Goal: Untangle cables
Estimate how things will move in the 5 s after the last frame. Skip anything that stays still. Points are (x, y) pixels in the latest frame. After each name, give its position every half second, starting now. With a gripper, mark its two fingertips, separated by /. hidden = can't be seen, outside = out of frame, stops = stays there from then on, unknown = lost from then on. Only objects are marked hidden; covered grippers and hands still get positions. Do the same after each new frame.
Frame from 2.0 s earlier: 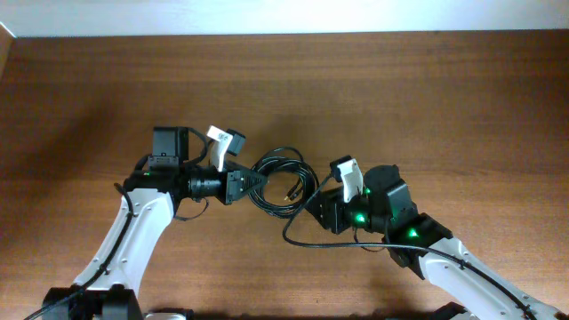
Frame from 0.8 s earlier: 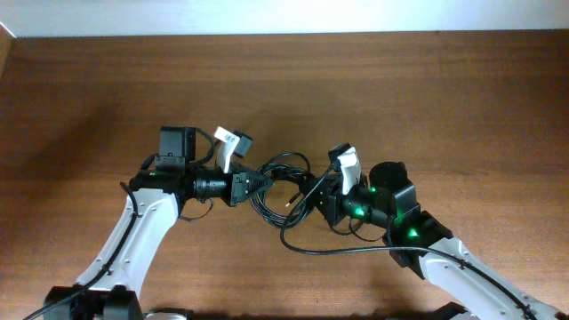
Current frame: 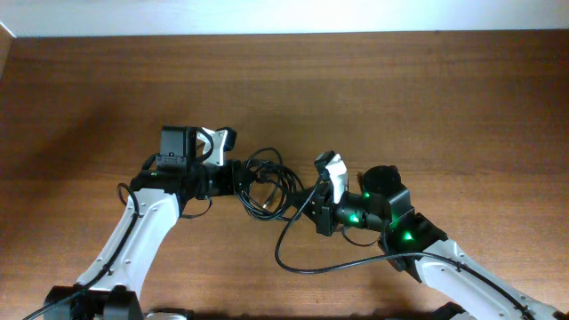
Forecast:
black cable with silver plug: (271, 186) (270, 184) (276, 189) (279, 190) (281, 191) (283, 192) (286, 192) (290, 193) (292, 195) (293, 197) (296, 202)
thin black cable: (269, 188) (261, 187) (271, 189) (273, 190) (276, 191) (277, 193) (281, 193) (285, 193) (288, 195) (290, 197) (293, 202)
robot's left gripper: (253, 176)/(254, 176) (239, 179)/(240, 178) (254, 176)/(255, 176) (273, 182)/(274, 182) (274, 182)/(275, 183) (248, 180)/(249, 180) (241, 178)/(242, 178) (275, 179)/(275, 180) (278, 181)/(278, 181) (282, 182)/(283, 184) (284, 189)/(284, 189)
robot's right gripper: (289, 198)/(289, 198) (309, 194)/(309, 193) (305, 195)/(317, 191) (299, 197)/(309, 192) (291, 212)/(297, 204) (303, 194)/(303, 194) (303, 195)/(324, 192) (297, 196)/(326, 192) (286, 195)/(310, 185) (297, 204)/(313, 198) (309, 203)/(310, 203)

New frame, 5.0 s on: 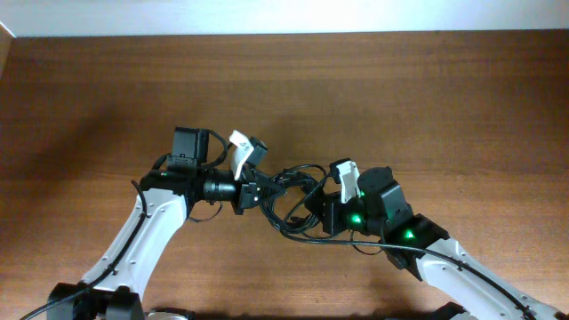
black cable with silver plug: (296, 202) (303, 206) (323, 200) (331, 194) (328, 182) (328, 182) (329, 182) (330, 183) (325, 185) (316, 187) (327, 186)
thin black cable: (293, 202) (300, 204) (318, 194) (325, 186) (322, 176) (323, 176) (323, 176) (325, 178) (320, 181) (309, 183) (318, 182)
robot's left gripper: (284, 189)/(284, 189) (285, 198)/(286, 197) (266, 216)/(290, 200) (302, 220)/(332, 222) (303, 201)/(321, 194) (303, 193)/(306, 192) (313, 189)/(314, 188) (331, 176)/(332, 176) (292, 161)/(292, 160) (266, 154)/(266, 153) (263, 149)/(263, 148)
robot's right gripper: (309, 203)/(310, 203) (317, 202)/(317, 202) (338, 190)/(338, 190) (339, 190)/(340, 190) (335, 178)/(335, 178) (331, 178)/(332, 178) (334, 179)/(334, 179) (344, 182)/(344, 182) stops

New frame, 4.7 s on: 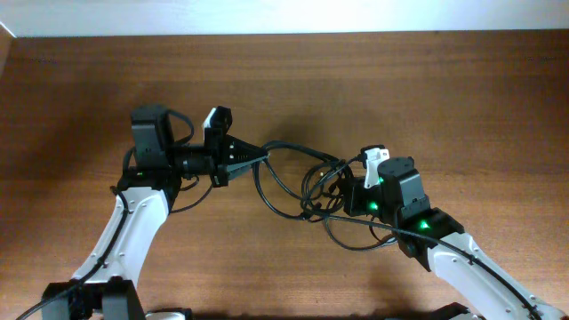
black cable with silver plug: (316, 188) (334, 184) (353, 180) (321, 187) (314, 195) (315, 197) (296, 187) (282, 177) (292, 179) (308, 176) (309, 162)
thin black cable: (308, 185) (325, 180) (342, 174) (309, 185) (299, 196) (299, 200) (283, 193) (269, 187) (276, 195) (281, 206) (264, 207)
robot's left gripper: (266, 156)/(266, 155) (261, 147)/(261, 147) (267, 149)/(266, 151) (280, 161)/(280, 163) (280, 159)/(281, 182) (300, 177)/(307, 212) (290, 177)/(290, 178) (267, 170)/(267, 170) (290, 172)/(291, 173) (302, 170)/(303, 171) (231, 145)/(231, 145)
robot's right gripper: (343, 183)/(343, 183) (380, 188)/(380, 188) (385, 186)/(385, 186) (340, 183)/(340, 183) (338, 189)/(338, 189) (338, 189)/(338, 189) (335, 203)/(340, 189) (337, 184)/(350, 183) (321, 176)/(355, 170) (363, 181)/(408, 186) (403, 181)/(450, 194)

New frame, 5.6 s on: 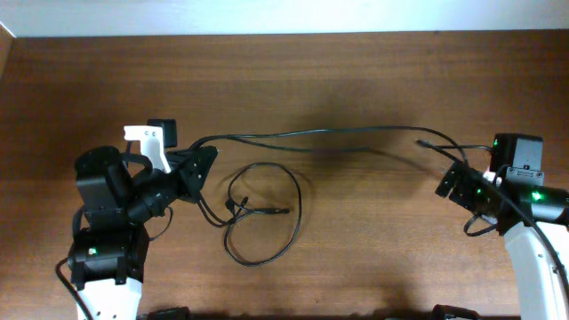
black cable with silver plug: (309, 156) (303, 179) (299, 187) (298, 192) (298, 192) (300, 192) (304, 193) (321, 186) (338, 186) (347, 188) (358, 178)
thin black cable: (256, 206) (258, 208) (258, 210) (256, 212) (256, 212) (256, 212) (257, 212) (261, 214) (268, 211) (273, 208) (277, 202)
robot's left gripper: (214, 149)/(214, 149) (218, 171)/(223, 170) (210, 189)/(239, 176) (172, 219)/(211, 202) (167, 204)/(213, 201) (197, 230)/(241, 229) (226, 240)/(240, 239) (298, 188)/(298, 188) (311, 186)/(311, 186) (339, 207)/(339, 207) (333, 175)/(341, 231)
robot's right gripper: (446, 183)/(489, 208) (402, 190)/(438, 201) (399, 190)/(435, 200) (399, 189)/(435, 198) (398, 187)/(434, 196) (398, 187)/(433, 196) (398, 187)/(433, 196) (397, 187)/(433, 196) (382, 158)/(386, 174) (345, 147)/(348, 180) (343, 152)/(343, 152)

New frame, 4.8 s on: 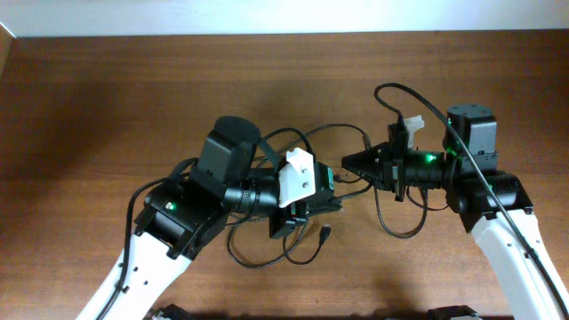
black cable with silver plug: (351, 188) (367, 163) (378, 162) (423, 160) (504, 178) (527, 209) (544, 218) (543, 224) (539, 226) stops
thin black cable: (276, 206) (280, 196) (295, 196) stops
robot's left gripper: (340, 205)/(340, 206) (330, 178)/(339, 234) (320, 176)/(336, 227) (299, 165)/(331, 201) stops
robot's right gripper: (343, 163)/(343, 163) (353, 98)/(353, 98) (361, 77)/(361, 77) (441, 32)/(441, 32) outside outside outside (557, 196)/(561, 202) (515, 188)/(530, 206) (513, 172)/(528, 192) (417, 131)/(439, 137)

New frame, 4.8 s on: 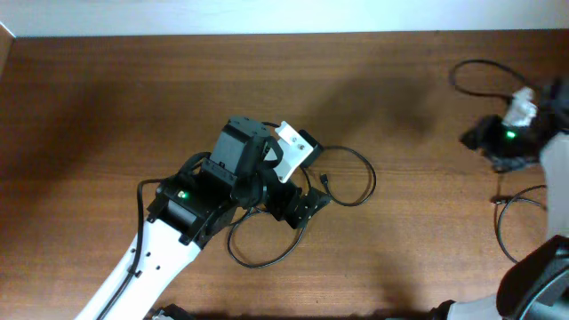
thin black cable: (295, 196) (295, 196) (295, 196) (295, 196) (301, 192) (317, 182) (323, 180) (314, 179) stops
robot's right gripper: (463, 139)/(482, 151) (376, 159)/(395, 163) (356, 169)/(374, 169) (357, 170)/(382, 169) (357, 183)/(357, 183) (412, 170)/(412, 170) (420, 157)/(442, 182) (367, 133)/(397, 119) (338, 125)/(364, 103) (312, 139)/(333, 116) (317, 132)/(330, 118)

